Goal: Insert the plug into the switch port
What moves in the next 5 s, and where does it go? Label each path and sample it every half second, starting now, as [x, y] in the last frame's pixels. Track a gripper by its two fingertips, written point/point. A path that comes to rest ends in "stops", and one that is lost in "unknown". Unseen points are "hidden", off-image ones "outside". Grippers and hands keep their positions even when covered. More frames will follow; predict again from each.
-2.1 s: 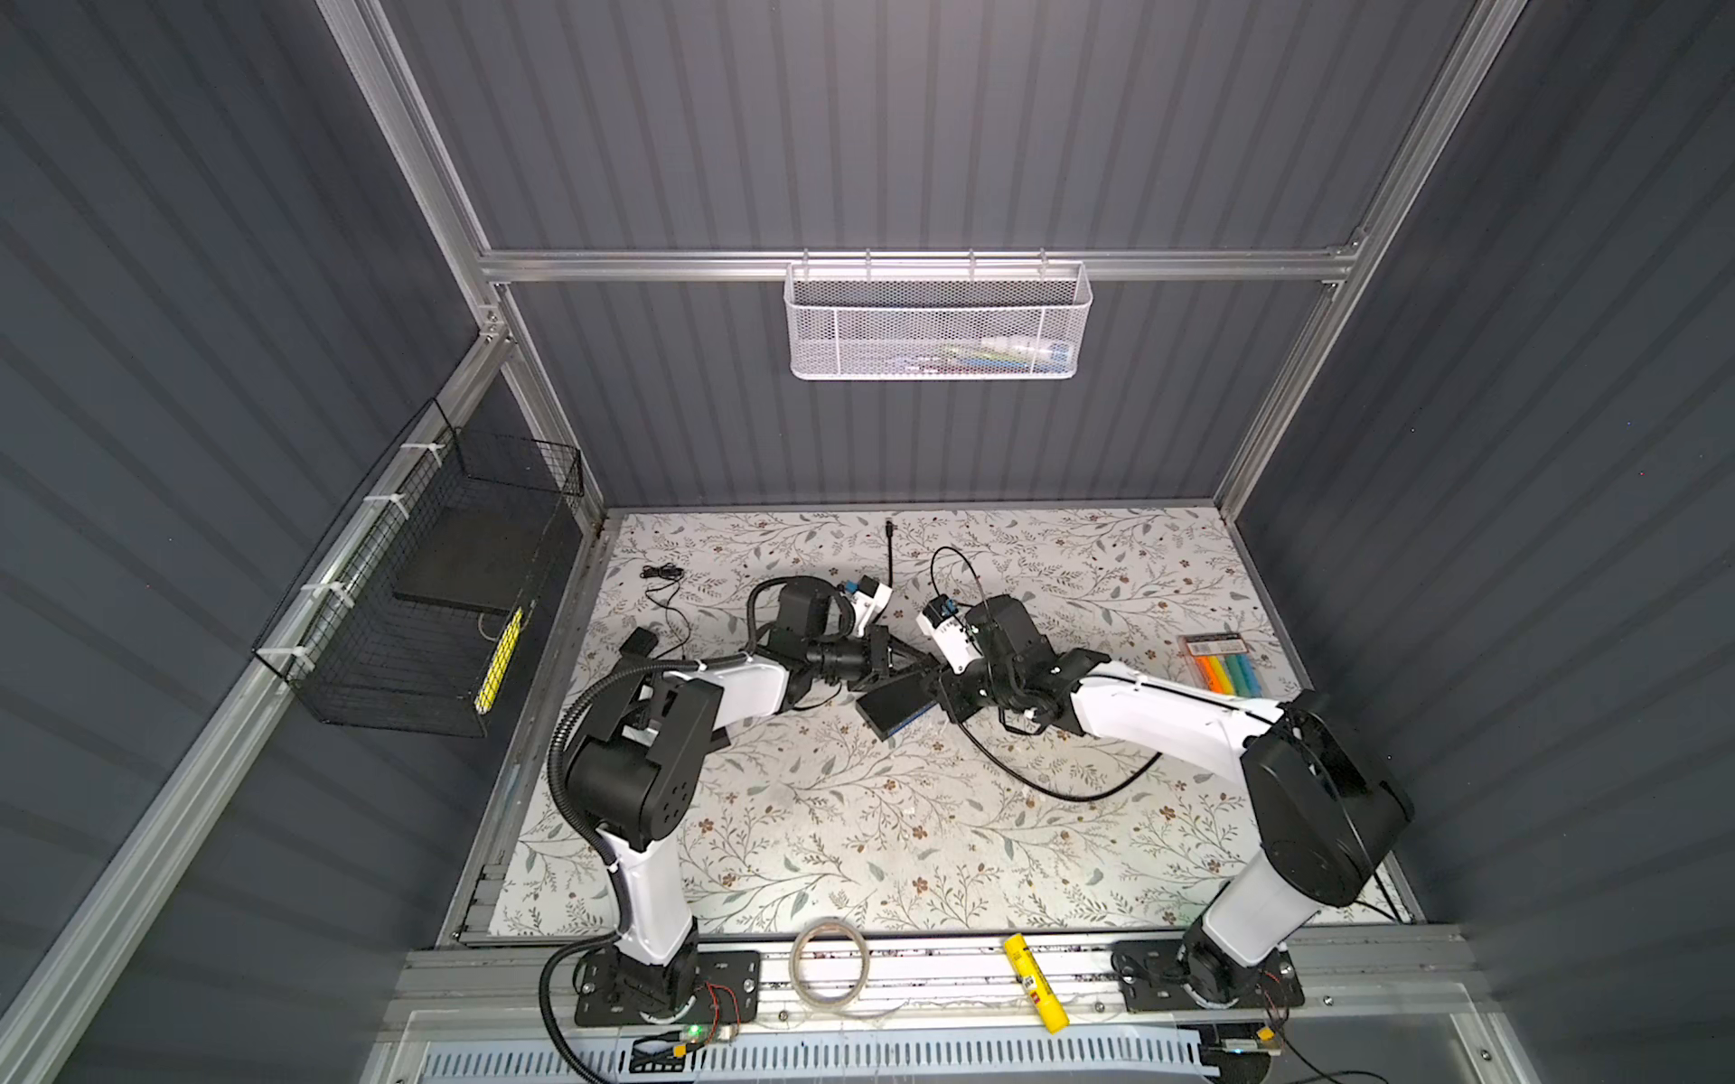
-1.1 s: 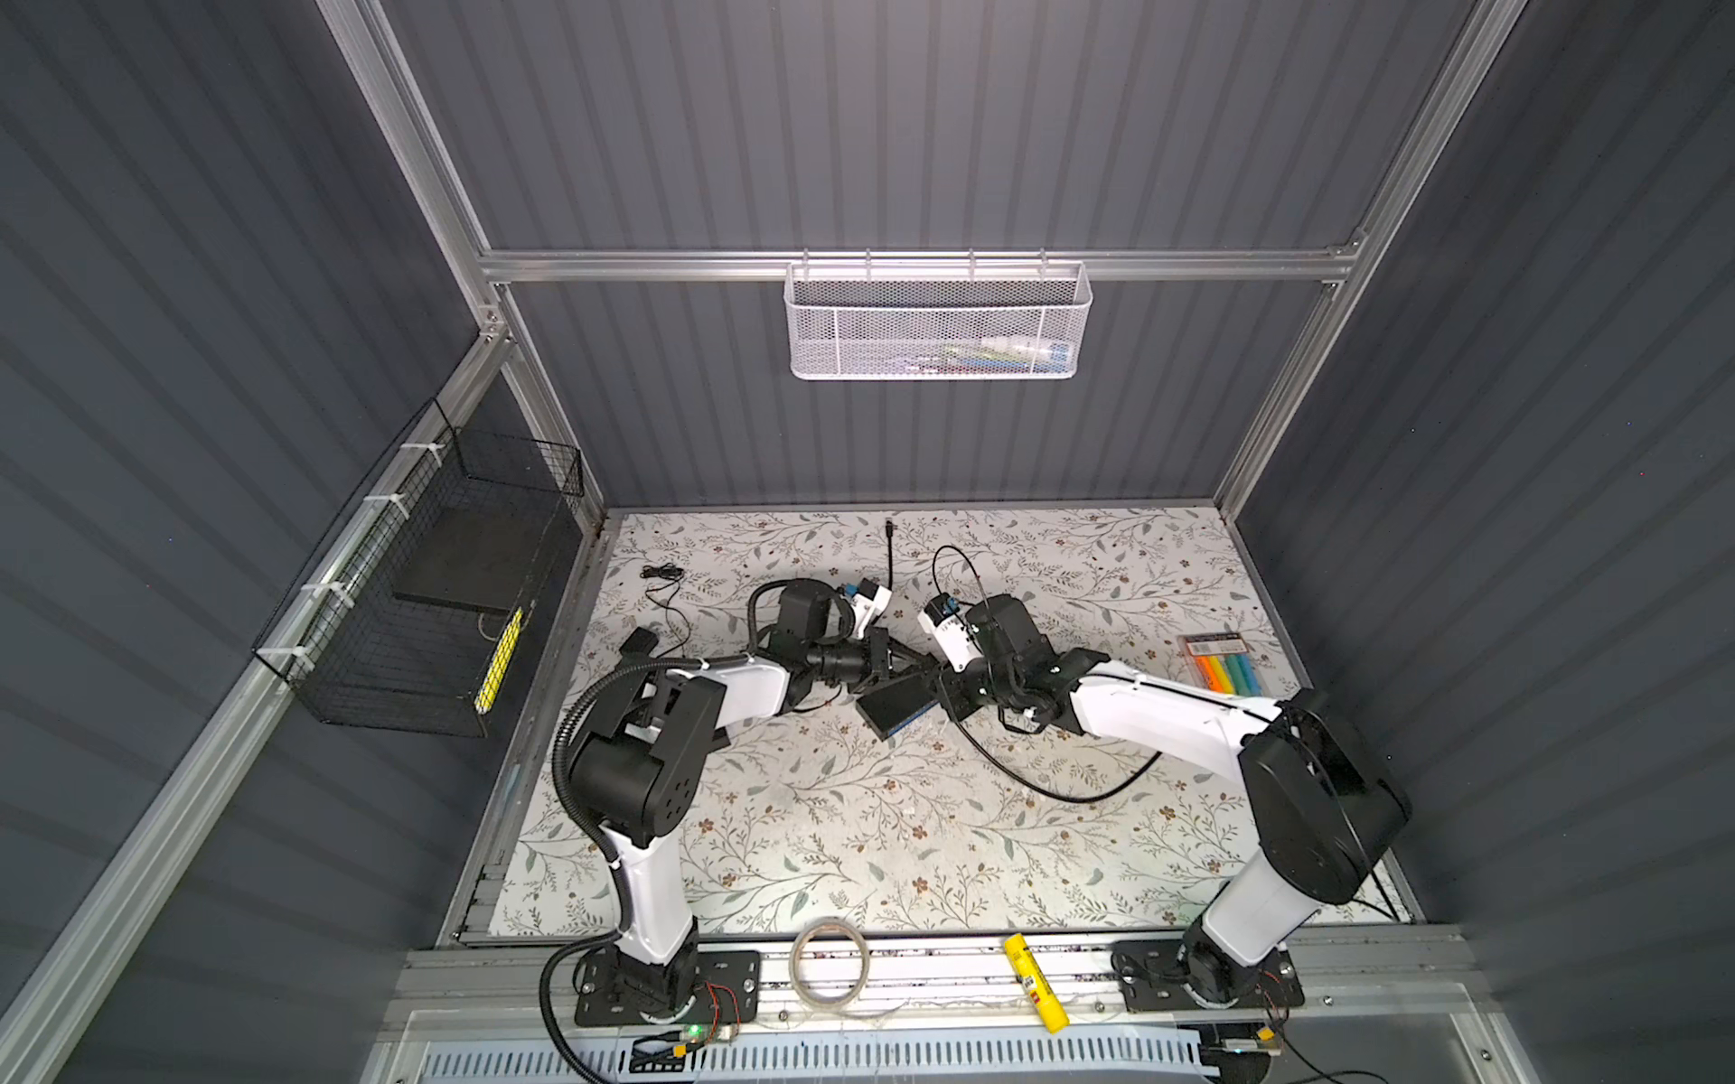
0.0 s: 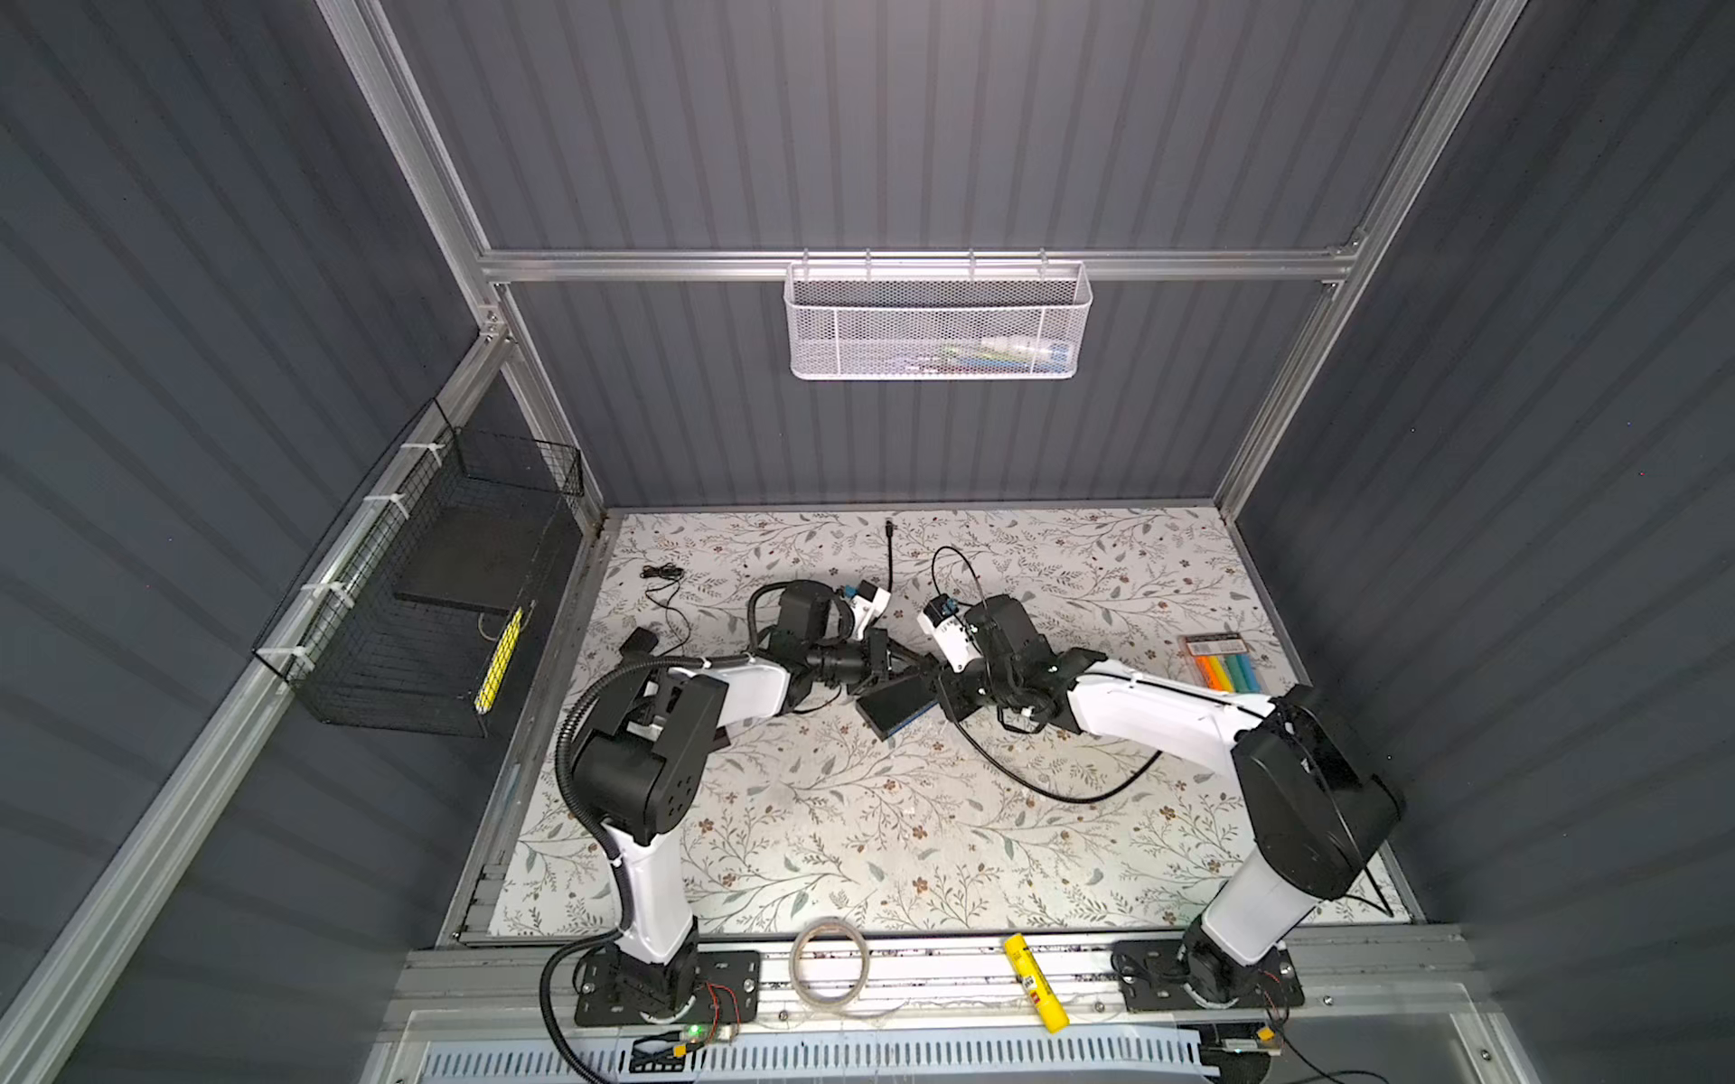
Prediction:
robot's left gripper: [927, 666]/[929, 665] [867, 634]/[878, 627] [887, 672]/[901, 667] [887, 678]/[903, 675] [894, 676]/[909, 673] stops
robot's right gripper: [924, 685]/[929, 683] [939, 712]/[943, 709] [943, 744]/[947, 741] [935, 732]/[939, 729] [936, 728]/[940, 724] stops

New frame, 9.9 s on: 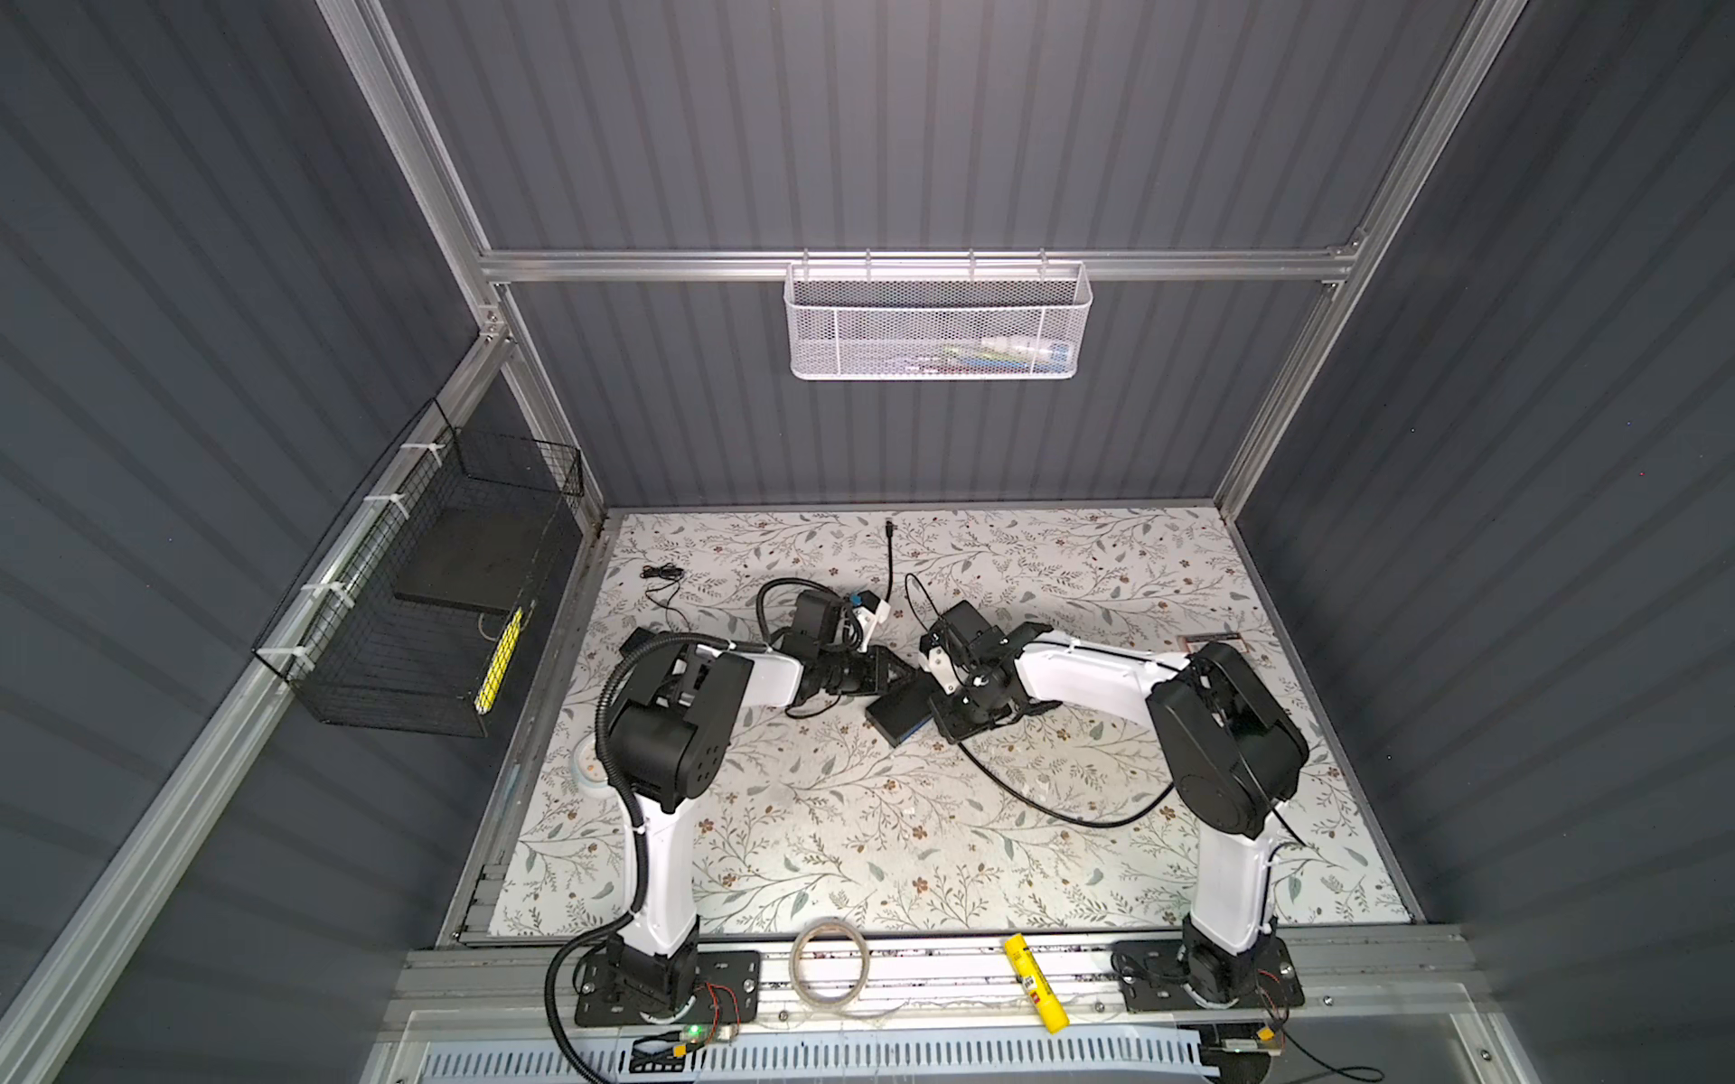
robot's left gripper: [909, 680]/[916, 679] [909, 679]/[917, 679] [910, 679]/[917, 679] [908, 675]/[916, 674] [903, 673]/[917, 672] [839, 646]/[879, 646] [695, 656]/[755, 645] [658, 678]/[718, 662] [662, 678]/[724, 667] [671, 662]/[733, 655] unknown
robot's right gripper: [943, 730]/[947, 728] [943, 727]/[948, 726] [942, 727]/[946, 725] [940, 724]/[944, 722] [938, 720]/[948, 716] [972, 687]/[1030, 667] [1123, 649]/[1194, 656] [1136, 646]/[1206, 658] stops

